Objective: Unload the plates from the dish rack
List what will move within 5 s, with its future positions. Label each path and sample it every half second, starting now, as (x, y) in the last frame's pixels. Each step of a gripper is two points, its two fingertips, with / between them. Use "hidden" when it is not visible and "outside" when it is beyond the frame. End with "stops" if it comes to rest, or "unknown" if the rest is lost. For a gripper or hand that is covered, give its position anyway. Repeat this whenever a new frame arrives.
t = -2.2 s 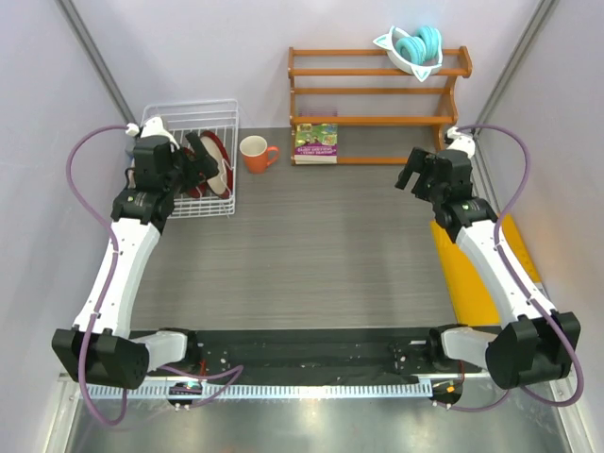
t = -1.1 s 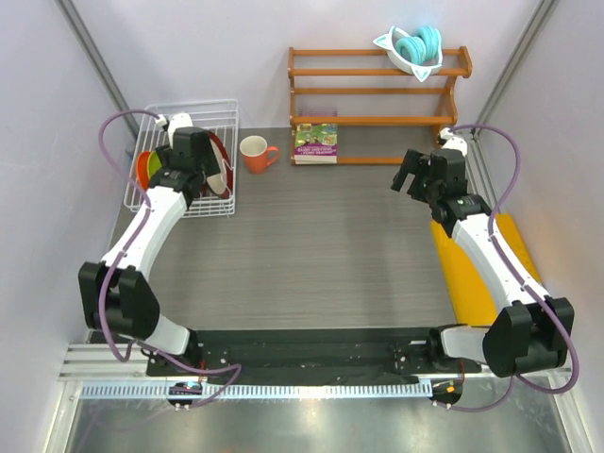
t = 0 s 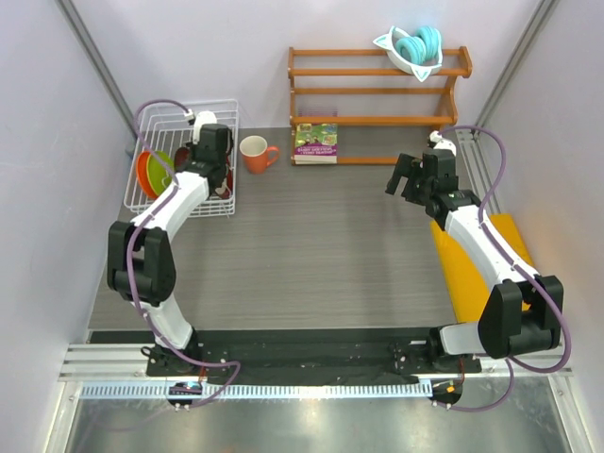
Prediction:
cream plate with dark red rim: (217, 164) (218, 159) (240, 162) (285, 178) (320, 193) (325, 192) (329, 199) (340, 213) (343, 222) (343, 229) (343, 230)
robot's left gripper: (202, 162)/(203, 162) (201, 151)/(202, 151) (209, 141)/(210, 141) (267, 192)/(267, 192) (292, 188)/(292, 187) (299, 190)/(300, 190) (292, 194)/(306, 188) (275, 191)/(302, 183) (227, 175)/(260, 167) (206, 175)/(240, 166) (187, 176)/(219, 164)
robot's right gripper: (389, 184)/(420, 194) (388, 184)/(419, 193) (383, 180)/(413, 189) (369, 184)/(395, 190) (357, 201)/(378, 207) (355, 206)/(364, 208) (360, 205)/(360, 205) (373, 215)/(374, 215) (376, 225)/(377, 226) (375, 233)/(376, 233) (378, 231)/(392, 237)

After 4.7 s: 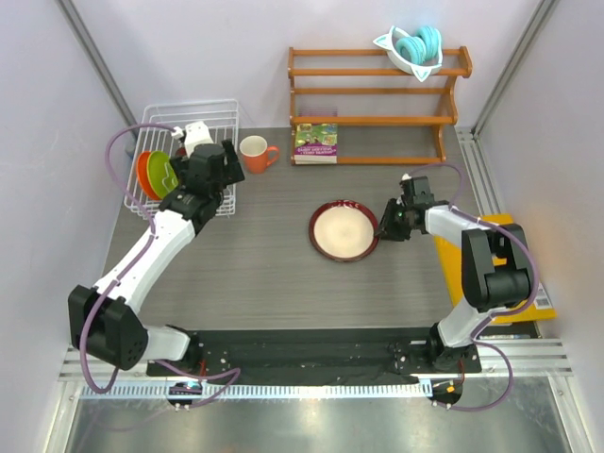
red floral plate: (191, 173) hidden (191, 173) (191, 173) (191, 172) (190, 169) (185, 158) (203, 154) (280, 180) (329, 206) (330, 201)
robot's left gripper: (197, 175)/(231, 164) (177, 179)/(208, 167) (158, 176)/(186, 162) (168, 176)/(185, 168) (175, 167)/(176, 167) (175, 167)/(176, 166) (168, 153)/(169, 153) (185, 151)/(186, 151) (263, 175)/(264, 175) (314, 201)/(314, 201) (309, 197)/(310, 196)
robot's right gripper: (376, 234)/(382, 237) (381, 222)/(398, 228) (381, 219)/(400, 225) (379, 222)/(397, 229) (377, 225)/(395, 231) (377, 225)/(396, 231) (380, 220)/(402, 228) (380, 200)/(409, 208) (356, 200)/(379, 206) (340, 205)/(356, 209) (346, 207)/(365, 212)

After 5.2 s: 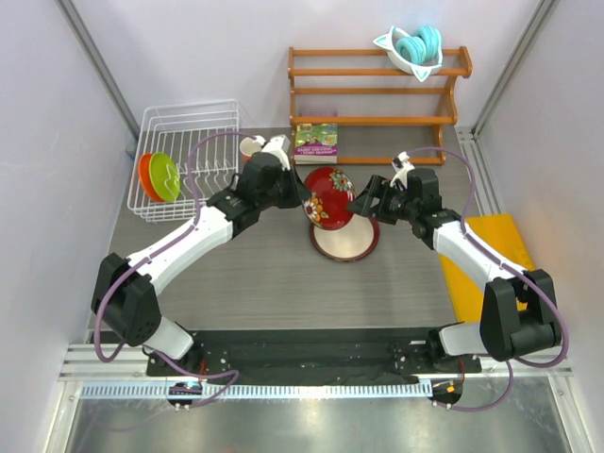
cream plate with dark red rim: (343, 230) (343, 230) (343, 230) (343, 230) (343, 230) (345, 231) (349, 232) (355, 233) stops
red floral plate: (328, 198) (335, 208) (334, 207) (351, 214) (347, 226) (349, 227) (353, 230) (360, 231) stops
robot's left gripper: (310, 193)/(310, 193) (313, 202)/(314, 202) (295, 203)/(313, 198) (250, 190)/(279, 184) (212, 185)/(247, 176) (209, 187)/(245, 178) (201, 186)/(236, 177) (183, 187)/(216, 175) (150, 189)/(179, 174) (139, 174)/(167, 159) (145, 167)/(165, 157)
robot's right gripper: (347, 207)/(365, 212) (349, 208)/(352, 209) (352, 209)/(352, 209) (370, 218)/(371, 219) (365, 228)/(365, 228) (364, 230)/(372, 235) (365, 227)/(382, 235) (380, 222)/(401, 229) (381, 216)/(403, 224) (376, 225)/(398, 232) (373, 227)/(393, 234)

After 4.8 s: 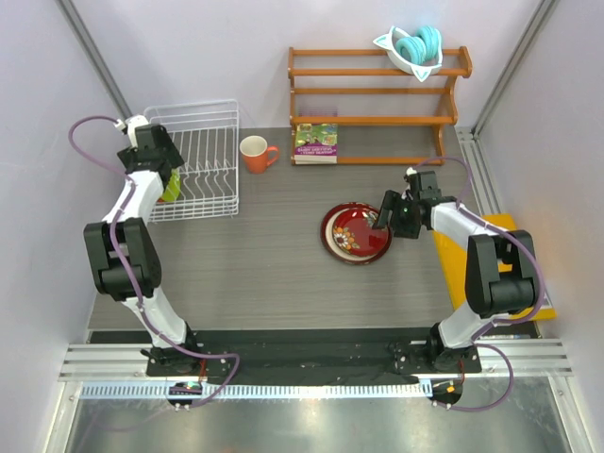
lime green plate: (165, 177) (166, 177) (167, 174) (169, 171) (163, 164) (158, 157) (245, 174) (312, 200) (326, 205) (326, 206) (350, 211)
robot's left gripper: (143, 174)/(169, 160) (148, 173)/(166, 163) (155, 172)/(157, 171) (154, 170)/(155, 170) (148, 164)/(148, 163) (139, 157)/(140, 157) (229, 173)/(229, 173) (297, 202)/(298, 202) (309, 205)/(310, 205) (310, 207)/(310, 206) (281, 207)/(299, 205)
robot's right gripper: (374, 227)/(394, 234) (373, 227)/(392, 234) (373, 227)/(391, 234) (373, 227)/(391, 234) (373, 227)/(391, 233) (375, 221)/(395, 227) (365, 208)/(385, 212) (347, 206)/(364, 210) (344, 213)/(353, 216) (345, 212)/(345, 212) (367, 216)/(368, 216)

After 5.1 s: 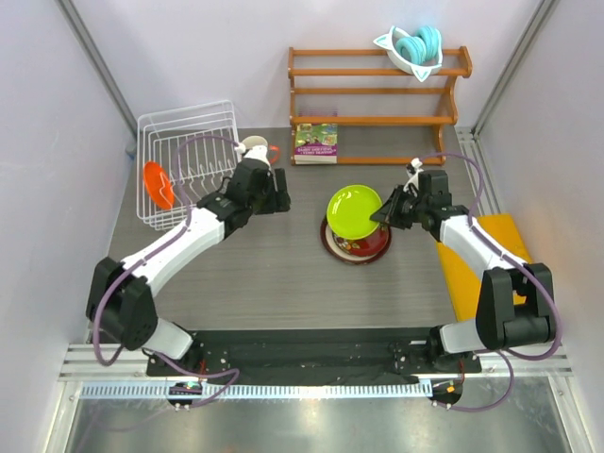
lime green plate: (355, 211) (364, 224) (361, 228) stops
orange plate: (159, 185) (159, 185) (159, 185) (159, 185) hidden (159, 185) (159, 185) (159, 185) (161, 185) (150, 171) (178, 164)
robot's left gripper: (266, 201)/(289, 199) (208, 185)/(244, 180) (198, 188)/(234, 182) (181, 189)/(215, 180) (144, 192)/(175, 178) (146, 189)/(173, 175) (144, 193)/(169, 180) (149, 181)/(157, 177) (150, 183)/(151, 183) (129, 168)/(130, 168) (166, 164)/(167, 164)
robot's right gripper: (373, 218)/(373, 218) (381, 230)/(381, 231) (372, 230)/(385, 237) (382, 229)/(400, 237) (387, 220)/(407, 228) (381, 223)/(400, 231) (379, 224)/(397, 232) (378, 227)/(395, 234) (377, 227)/(394, 234) (377, 227)/(394, 234) (373, 216)/(390, 221)

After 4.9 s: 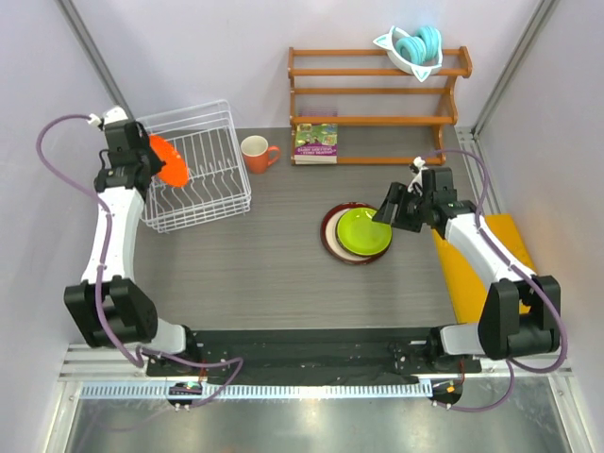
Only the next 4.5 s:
orange plate: (167, 160) (275, 196) (331, 219) (341, 218) (344, 217) (364, 218) (365, 226) stops
robot's left gripper: (153, 162)/(154, 162) (269, 194)/(270, 194) (318, 215)/(319, 215) (322, 209)/(322, 209) (302, 211)/(323, 209) (250, 196)/(284, 192) (234, 198)/(269, 193) (233, 199)/(268, 194) (236, 198)/(270, 194) (231, 201)/(266, 197)
robot's right gripper: (374, 219)/(392, 224) (361, 208)/(377, 212) (348, 209)/(362, 214) (354, 214)/(355, 214) (360, 215)/(361, 216) (388, 222)/(389, 223) (387, 229)/(388, 230) (380, 225)/(394, 233) (396, 209)/(420, 221) (414, 210)/(445, 222)

